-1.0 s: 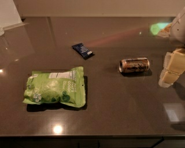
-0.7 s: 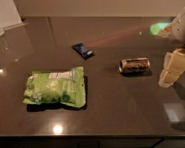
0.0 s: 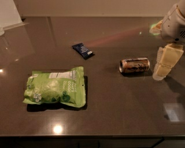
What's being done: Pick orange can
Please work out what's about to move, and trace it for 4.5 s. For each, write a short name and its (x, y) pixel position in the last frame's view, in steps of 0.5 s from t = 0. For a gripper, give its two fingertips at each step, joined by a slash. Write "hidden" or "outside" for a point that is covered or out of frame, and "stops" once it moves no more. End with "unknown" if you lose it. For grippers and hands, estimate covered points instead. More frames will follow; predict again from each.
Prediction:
orange can: (134, 65) (134, 65) (134, 65) (134, 65) (134, 65) (134, 65) (134, 65) (134, 65) (134, 62) (132, 46)
robot gripper: (157, 78)/(150, 32) (150, 74)/(142, 33) (147, 75)/(136, 38) (145, 79)/(132, 43) (143, 82)/(128, 48) (143, 83)/(128, 52) (142, 82)/(129, 57) (138, 75)/(131, 58) (137, 71)/(131, 55) (135, 56)/(130, 38)

